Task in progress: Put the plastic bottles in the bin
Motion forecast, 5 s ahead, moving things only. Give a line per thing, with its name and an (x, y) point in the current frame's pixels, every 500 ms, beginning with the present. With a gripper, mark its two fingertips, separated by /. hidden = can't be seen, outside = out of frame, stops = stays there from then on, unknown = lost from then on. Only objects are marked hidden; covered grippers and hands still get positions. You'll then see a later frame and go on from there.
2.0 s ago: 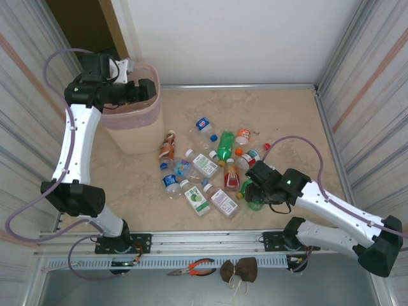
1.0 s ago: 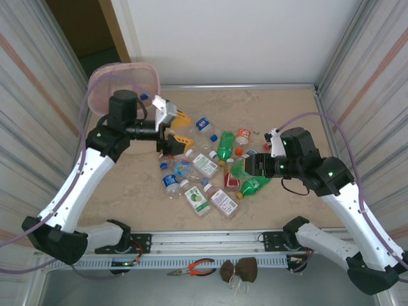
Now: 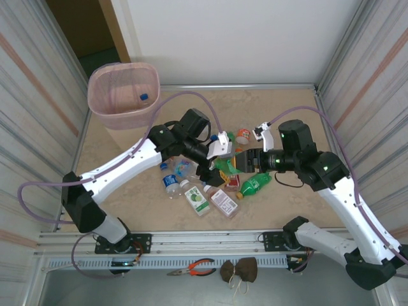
green soda bottle with yellow cap: (231, 164) (230, 165) (229, 160) (194, 122) (146, 78) (119, 71) hidden hidden hidden hidden hidden
robot's left gripper: (232, 163)/(229, 182) (232, 165)/(229, 179) (230, 162)/(228, 176) (203, 129)/(207, 141) (144, 88)/(155, 94) (117, 83)/(129, 82) (114, 102)/(126, 100) (120, 115)/(132, 113) (120, 119)/(137, 116) (118, 111)/(135, 108) (113, 97)/(130, 94)
robot's right gripper: (233, 161)/(242, 159) (233, 162)/(242, 160) (236, 158)/(253, 155) (251, 150)/(269, 147) (246, 146)/(265, 144) (244, 145)/(262, 142) (245, 147)/(263, 145) (245, 148)/(262, 146) (246, 148)/(264, 147) (248, 147)/(266, 146) (249, 149)/(269, 154)

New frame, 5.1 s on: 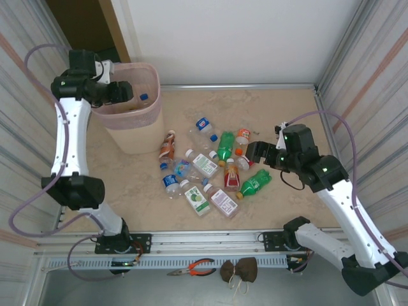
green soda bottle with yellow cap: (254, 184) (254, 184) (254, 184) (255, 183) (255, 181) (257, 178) (264, 164) (258, 147) (240, 145) (230, 156) (227, 162)
robot's left gripper: (112, 97)/(130, 94) (123, 107)/(138, 104) (128, 117)/(142, 113) (130, 120)/(144, 117) (131, 120)/(145, 117) (131, 120)/(145, 117) (135, 120)/(146, 116) (141, 118)/(152, 116) (160, 120)/(170, 124) (187, 138)/(195, 146) (212, 159)/(219, 170)
robot's right gripper: (249, 150)/(269, 155) (253, 168)/(270, 180) (246, 185)/(258, 196) (241, 190)/(249, 200) (237, 190)/(244, 198) (240, 192)/(245, 197) (252, 187)/(257, 191) (259, 165)/(266, 164) (255, 153)/(259, 146) (248, 151)/(247, 144) (242, 147)/(239, 142)

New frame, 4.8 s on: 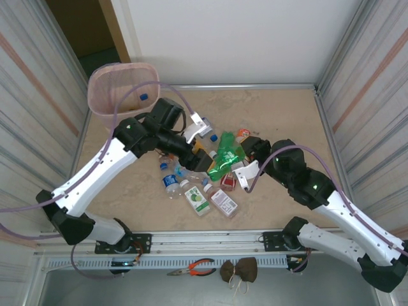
green soda bottle with yellow cap: (228, 161) (226, 164) (227, 163) (228, 164) (229, 165) (230, 166) (229, 164) (220, 152) (195, 121) (158, 93) (134, 82)
robot's left gripper: (207, 155)/(214, 165) (219, 166)/(225, 175) (220, 170)/(226, 179) (221, 172)/(227, 182) (222, 174)/(227, 183) (223, 175)/(228, 183) (222, 173)/(227, 182) (213, 158)/(219, 166) (190, 127)/(198, 132) (152, 87)/(161, 88) (132, 90)/(141, 87)
robot's right gripper: (244, 147)/(242, 141) (240, 147)/(236, 143) (242, 147)/(238, 143) (243, 149)/(238, 144) (243, 149)/(238, 145) (245, 152)/(239, 145) (254, 156)/(248, 145) (249, 157)/(259, 141) (247, 148)/(263, 146) (242, 145)/(259, 147) (240, 145)/(258, 147)

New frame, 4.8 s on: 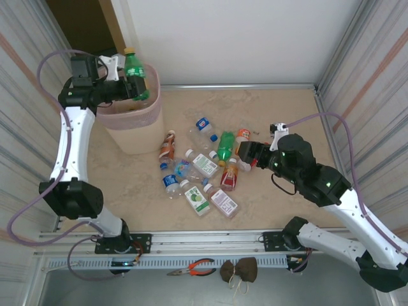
green soda bottle with yellow cap: (136, 76) (132, 90) (129, 101) hidden hidden hidden hidden hidden hidden hidden hidden
clear water bottle with red cap: (252, 158) (252, 158) (252, 158) (252, 158) (252, 158) (252, 158) (252, 158) (252, 158) (252, 158) (253, 158) (259, 152)
robot's left gripper: (138, 86)/(147, 84) (130, 102)/(140, 99) (129, 115)/(140, 110) (128, 118)/(143, 113) (124, 107)/(140, 102) (119, 97)/(136, 93) (127, 111)/(142, 108) (130, 120)/(144, 116) (131, 120)/(144, 116) stops
robot's right gripper: (241, 145)/(258, 147) (240, 145)/(257, 147) (241, 143)/(258, 146) (243, 142)/(260, 145) (248, 140)/(265, 144) (249, 138)/(268, 145) (248, 151)/(266, 163) (244, 156)/(260, 170) (241, 157)/(253, 171) (241, 161)/(251, 171) (247, 154)/(257, 163)

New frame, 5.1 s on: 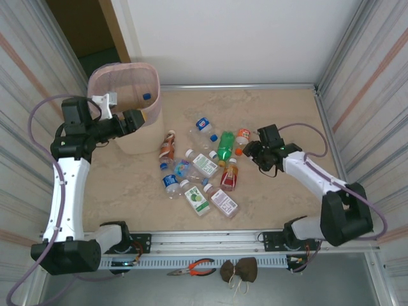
clear water bottle with red cap: (261, 150) (256, 133) (245, 131) (227, 128) (221, 130) (218, 133) (217, 134) (213, 123) (171, 89) (135, 79) (127, 89)
robot's left gripper: (134, 121)/(146, 117) (146, 119)/(155, 117) (174, 121)/(182, 126) (201, 123)/(208, 135) (215, 126)/(217, 144) (223, 131)/(221, 150) (224, 134)/(221, 149) (222, 128)/(221, 143) (178, 91)/(187, 101) (128, 72)/(139, 75) (124, 93)/(135, 93)
robot's right gripper: (247, 152)/(258, 161) (248, 148)/(260, 146) (242, 145)/(252, 137) (218, 147)/(227, 138) (213, 148)/(218, 136) (209, 157)/(212, 143) (209, 157)/(213, 143) (220, 160)/(228, 139) (229, 159)/(242, 138) (223, 159)/(237, 139) (223, 159)/(237, 140)

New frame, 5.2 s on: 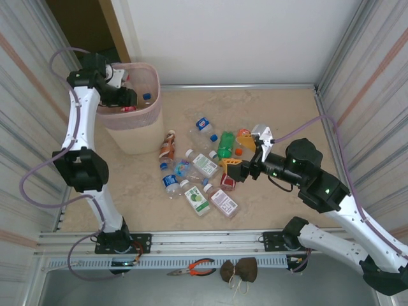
clear water bottle with red cap: (127, 95) (130, 103) (130, 108) stops
clear bottle with orange label and cap: (242, 138) (242, 138) (242, 138) (242, 138) (242, 138) (242, 138) (242, 138) (243, 137) (244, 136) (239, 136) (224, 138)
robot's left gripper: (125, 102)/(135, 102) (126, 113)/(139, 112) (124, 111)/(140, 110) (123, 99)/(139, 99) (127, 100)/(143, 102) (134, 107)/(147, 109) (136, 108)/(147, 109) (137, 108)/(148, 110) (137, 108)/(148, 110) (137, 108)/(148, 108) (144, 109)/(154, 111)
robot's right gripper: (224, 159)/(238, 140) (226, 158)/(241, 139) (227, 153)/(246, 140) (238, 138)/(259, 137) (233, 144)/(252, 146) (233, 145)/(246, 148) (234, 148)/(243, 153) (234, 151)/(241, 155) (235, 150)/(241, 153) (240, 144)/(246, 146) (249, 142)/(255, 139)

